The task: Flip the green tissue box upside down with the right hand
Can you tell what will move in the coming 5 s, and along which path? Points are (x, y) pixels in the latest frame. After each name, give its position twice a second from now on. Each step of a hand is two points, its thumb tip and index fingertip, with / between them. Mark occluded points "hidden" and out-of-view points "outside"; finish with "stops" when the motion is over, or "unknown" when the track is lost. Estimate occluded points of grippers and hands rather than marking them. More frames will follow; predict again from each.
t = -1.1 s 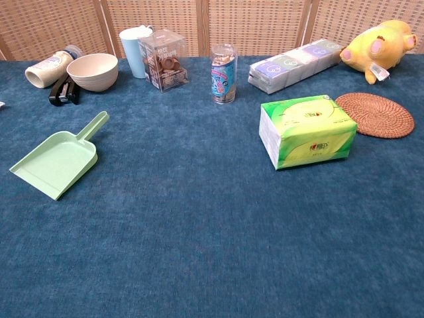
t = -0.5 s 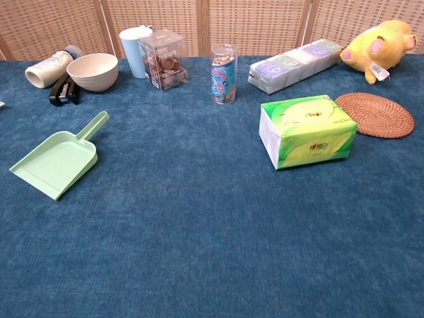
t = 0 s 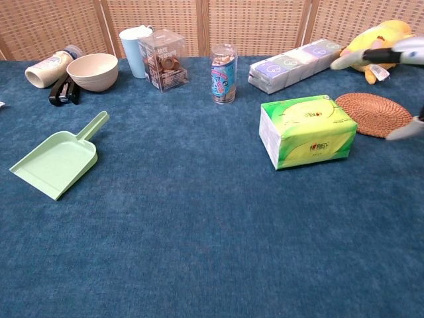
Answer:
green tissue box: (307, 132) (307, 132) (310, 140) (324, 157) (347, 174) (350, 173) (348, 166) (339, 151) (336, 149) stops
right robot hand: (388, 138)/(332, 66) (345, 144)/(298, 89) (331, 152)/(294, 109) (341, 162)/(306, 125) (363, 174)/(323, 143) (368, 172)/(323, 137) (369, 162)/(318, 117) (354, 129)/(319, 86) (360, 124)/(319, 73) (376, 153)/(320, 95) (355, 159)/(318, 114)

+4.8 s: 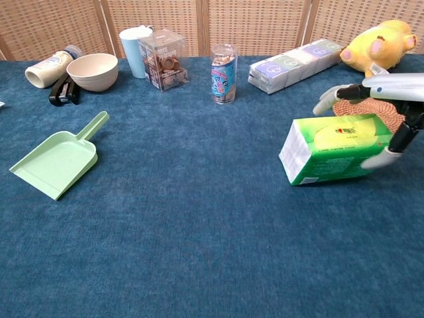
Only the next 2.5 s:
green tissue box: (336, 149) (338, 155) (354, 184) (336, 168) (332, 164) (331, 164)
right robot hand: (362, 166)/(315, 112) (353, 159)/(323, 123) (369, 175)/(327, 139) (352, 141)/(306, 84) (394, 94)/(378, 36) outside

